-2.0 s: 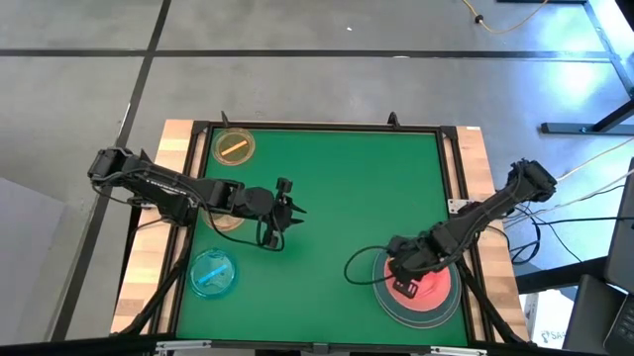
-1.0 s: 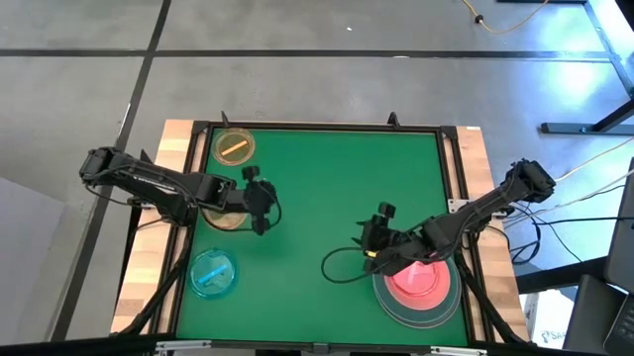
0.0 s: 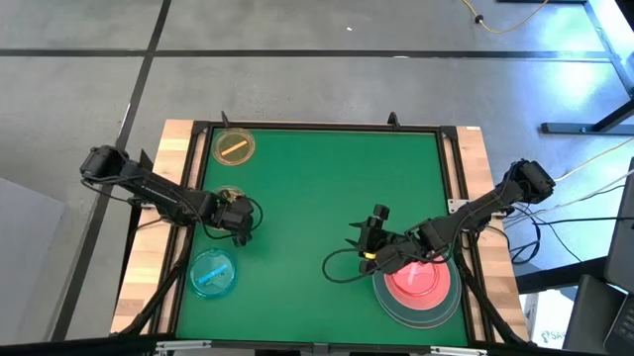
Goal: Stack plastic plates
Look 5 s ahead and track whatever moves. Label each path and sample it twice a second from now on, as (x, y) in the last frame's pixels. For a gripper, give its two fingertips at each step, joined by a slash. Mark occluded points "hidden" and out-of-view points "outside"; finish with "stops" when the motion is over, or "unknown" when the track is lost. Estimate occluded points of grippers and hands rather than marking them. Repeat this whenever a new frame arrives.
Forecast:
small translucent amber plate: (227, 205) (249, 203) (279, 222) (301, 238) (307, 240) (310, 240) (321, 237) (332, 233) (389, 255) (411, 269) (414, 273)
robot's left gripper: (243, 216)/(246, 222) (249, 220)/(249, 220) (275, 241)/(275, 241) (288, 258)/(288, 258) (293, 259)/(293, 259) (294, 259)/(294, 259) (296, 256)/(294, 259) (280, 253)/(278, 259) stops
robot's right gripper: (346, 238)/(350, 225) (346, 238)/(350, 225) (346, 239)/(350, 226) (324, 259)/(324, 246) (318, 269)/(316, 256) (319, 262)/(318, 255) (317, 258)/(317, 257) (337, 253)/(337, 253) (391, 263)/(391, 263) (401, 277)/(401, 277) (396, 284)/(401, 274)

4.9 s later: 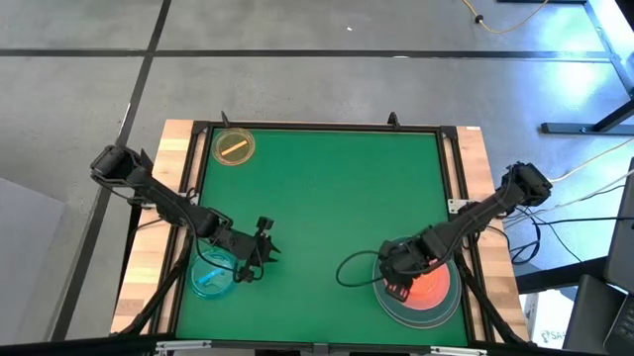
small translucent amber plate: (233, 146) (233, 146) (233, 146) (233, 146) (233, 146) (233, 146) (234, 145) (241, 151) (274, 178) (306, 205) (311, 228)
robot's left gripper: (280, 253)/(278, 260) (284, 255)/(281, 261) (291, 211)/(292, 218) (274, 152)/(278, 158) (255, 158)/(259, 162) (248, 156)/(252, 160) (245, 157)/(250, 160) (248, 159)/(248, 160) (277, 176)/(277, 176) (299, 219)/(299, 219) (303, 246)/(302, 247)
robot's right gripper: (397, 282)/(400, 275) (361, 260)/(364, 246) (332, 251)/(334, 236) stops

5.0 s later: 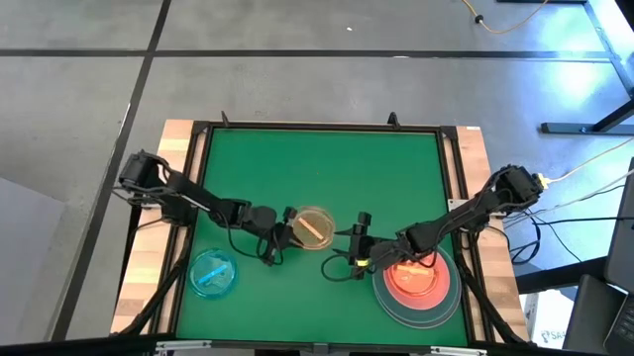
small translucent amber plate: (311, 228) (313, 227) (313, 228) (318, 226) (331, 224) (343, 221) (376, 232) (400, 253) (410, 267) stops
robot's left gripper: (303, 246)/(302, 247) (307, 239)/(305, 246) (304, 233)/(303, 239) (304, 233)/(303, 239) (304, 232)/(302, 238) (300, 224)/(299, 230) stops
robot's right gripper: (332, 248)/(335, 234) (327, 253)/(329, 239) (324, 256)/(324, 243) (324, 248)/(324, 243) (321, 248)/(321, 248) (333, 245)/(333, 245) (380, 249)/(380, 249) (409, 276)/(409, 276) (404, 271)/(404, 271) (398, 269)/(399, 268) (389, 272)/(392, 262)

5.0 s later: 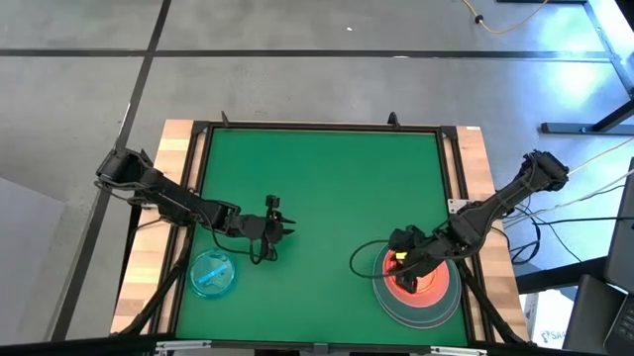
small translucent blue plate: (212, 273) (212, 273) (212, 273) (212, 273) (212, 275) (232, 271) (257, 265) (281, 259) (301, 252) (309, 246) (310, 250)
robot's left gripper: (295, 223)/(295, 230) (287, 232)/(286, 239) (247, 243)/(246, 249) (229, 246)/(229, 252) (227, 252)/(227, 258) (231, 250)/(231, 254) (242, 252)/(242, 252) (271, 237)/(271, 237) (292, 231)/(292, 231) (296, 226)/(297, 228) (296, 233)/(296, 239)
robot's right gripper: (389, 272)/(392, 262) (347, 254)/(349, 241) (338, 261)/(339, 249) stops

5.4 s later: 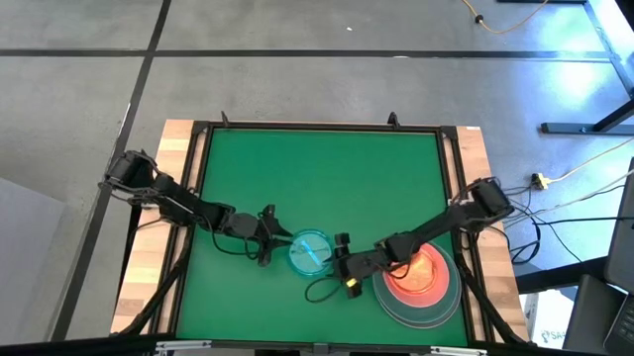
small translucent blue plate: (310, 252) (310, 252) (310, 251) (316, 243) (340, 244) (375, 251) (401, 258) (408, 263) (410, 266) stops
robot's right gripper: (327, 275)/(325, 263) (326, 275)/(324, 267) (325, 270)/(324, 266) (324, 264)/(323, 264) (334, 261)/(334, 261) (371, 262)/(371, 262) (403, 275)/(403, 275) (401, 279)/(401, 279) (398, 285)/(398, 285) (400, 293)/(404, 284) (376, 263)/(377, 251)

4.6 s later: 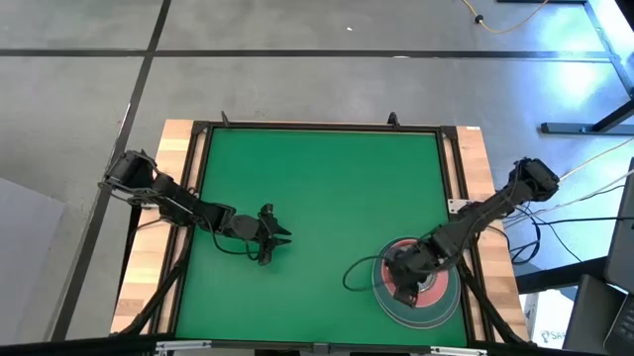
robot's left gripper: (291, 235)/(291, 241) (295, 233)/(295, 239) (290, 200)/(290, 207) (273, 197)/(273, 203) (262, 202)/(262, 203) (254, 206)/(254, 206) (250, 195)/(250, 195) stops
robot's right gripper: (400, 294)/(404, 284) (369, 253)/(369, 241) (358, 213)/(359, 207) (370, 209)/(370, 204) (378, 207)/(378, 202) (380, 209)/(380, 208) (387, 208)/(387, 208) (395, 203)/(395, 203) (398, 199)/(398, 199) stops

